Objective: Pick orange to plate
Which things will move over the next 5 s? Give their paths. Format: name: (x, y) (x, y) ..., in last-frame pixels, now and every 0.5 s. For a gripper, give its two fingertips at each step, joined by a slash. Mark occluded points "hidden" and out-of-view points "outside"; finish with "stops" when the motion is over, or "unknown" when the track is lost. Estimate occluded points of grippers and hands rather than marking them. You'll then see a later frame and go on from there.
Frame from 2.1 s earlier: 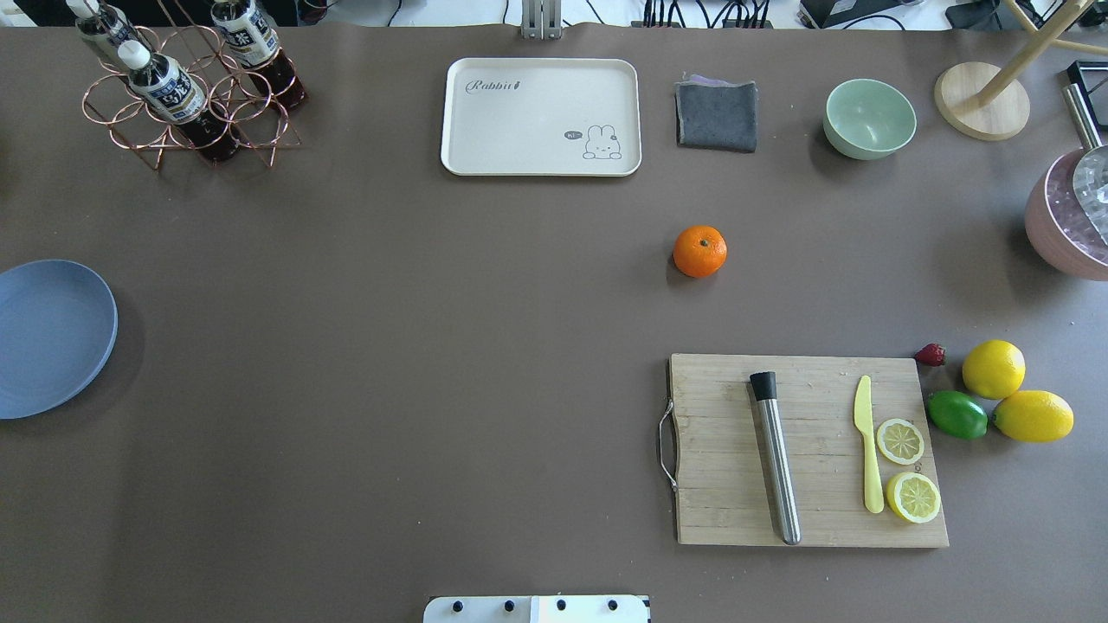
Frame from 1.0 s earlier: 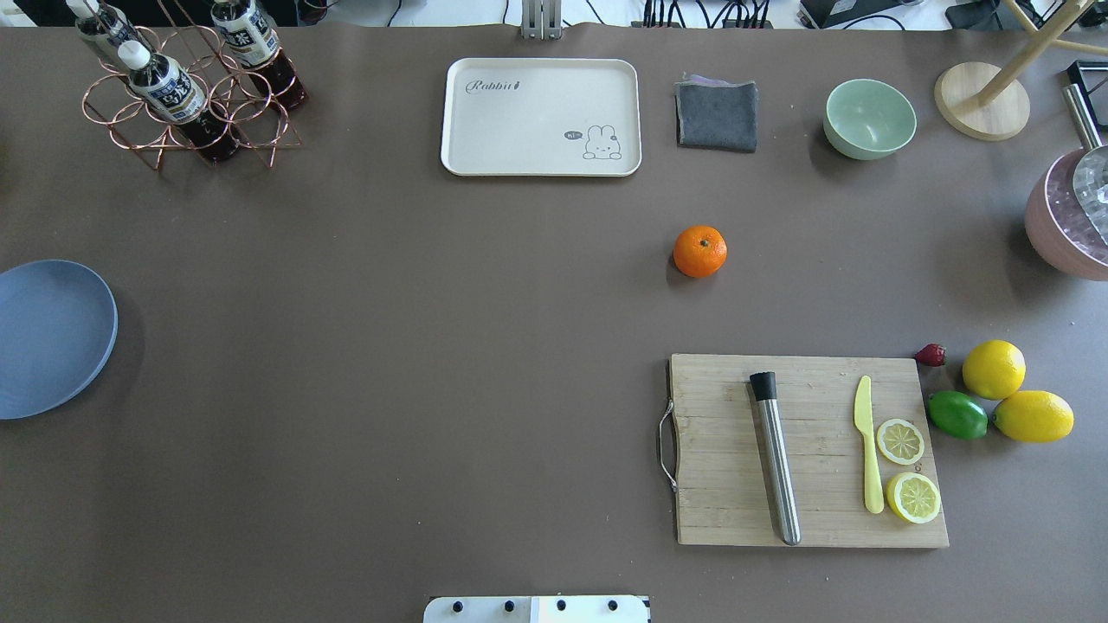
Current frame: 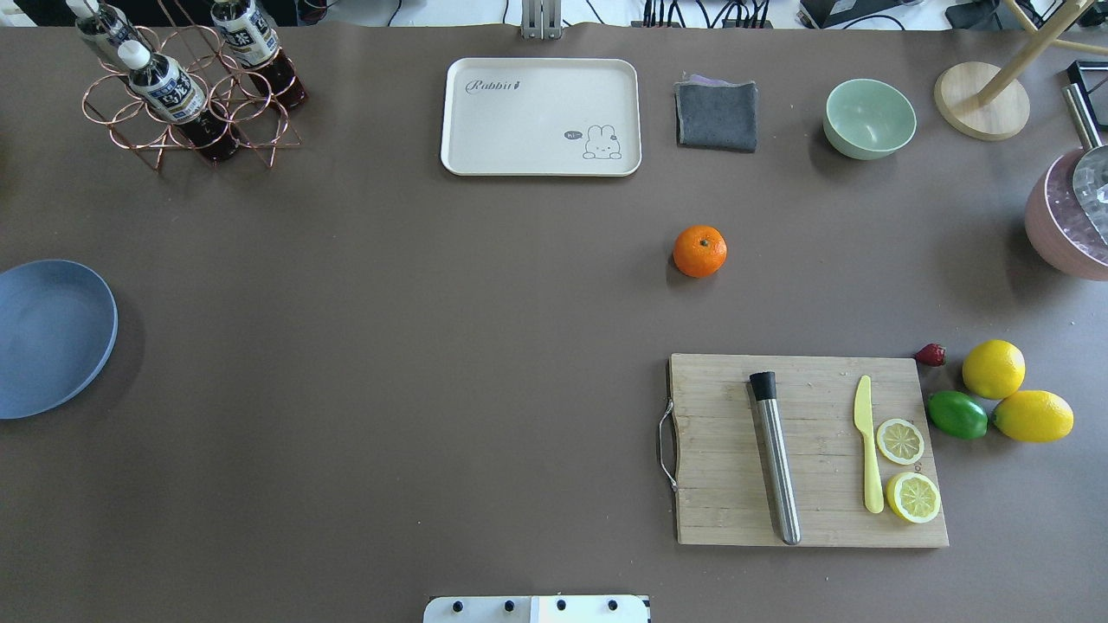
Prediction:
blue plate: (28, 339) (33, 337) (39, 334) (124, 306) (297, 278) (469, 312) (536, 366) (544, 381) stops
orange: (699, 251) (699, 251) (699, 251) (699, 251) (699, 251) (699, 251) (699, 251) (699, 251) (699, 251) (698, 251) (670, 258)
left gripper: outside outside outside (49, 286)/(46, 294) (217, 279)/(212, 286) (402, 297)/(395, 304) (480, 355)/(473, 362) (492, 372)/(484, 379) (493, 371)/(485, 382) (495, 362)/(495, 387) (464, 299)/(468, 324)
right gripper: outside outside outside outside (1009, 218)/(1042, 201) (867, 225)/(909, 209) (753, 222)/(800, 209) (700, 222)/(750, 216) (676, 233)/(730, 232) (673, 242)/(722, 245) (646, 247)/(694, 251)

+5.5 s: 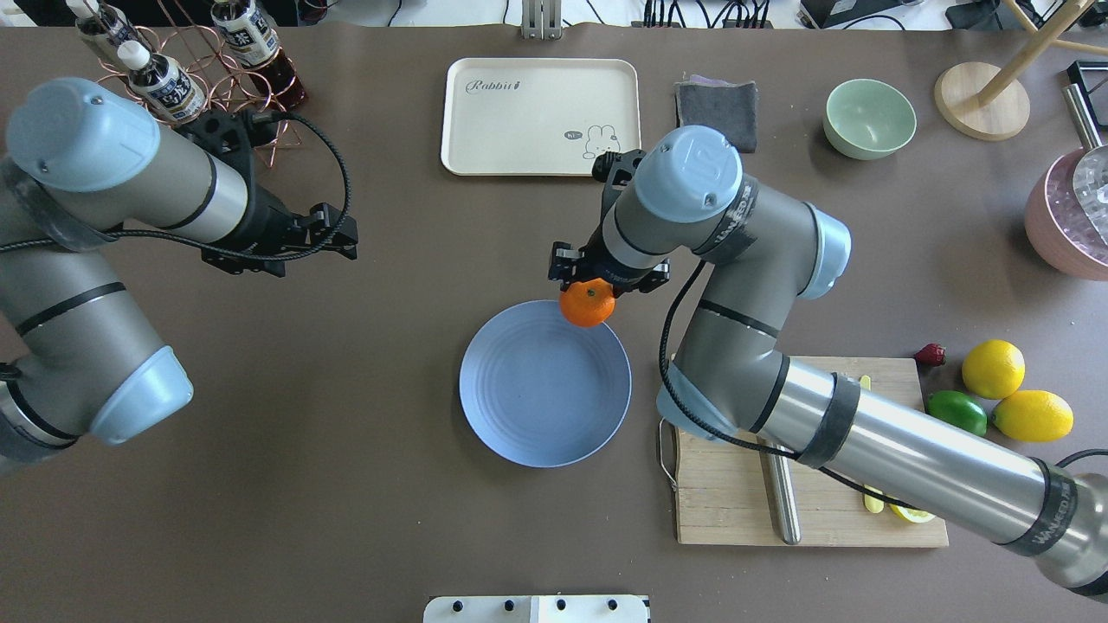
orange: (587, 299) (570, 329) (554, 359) (542, 381) stops
left gripper: (351, 223)/(355, 254) (321, 214)/(325, 247) (291, 206)/(295, 239) (245, 194)/(251, 228) (173, 176)/(180, 209) outside outside outside outside outside outside
right gripper: (564, 287)/(611, 294) (546, 317)/(596, 325) (528, 347)/(581, 355) (530, 359)/(586, 366) (580, 331)/(637, 331) outside outside outside outside outside outside

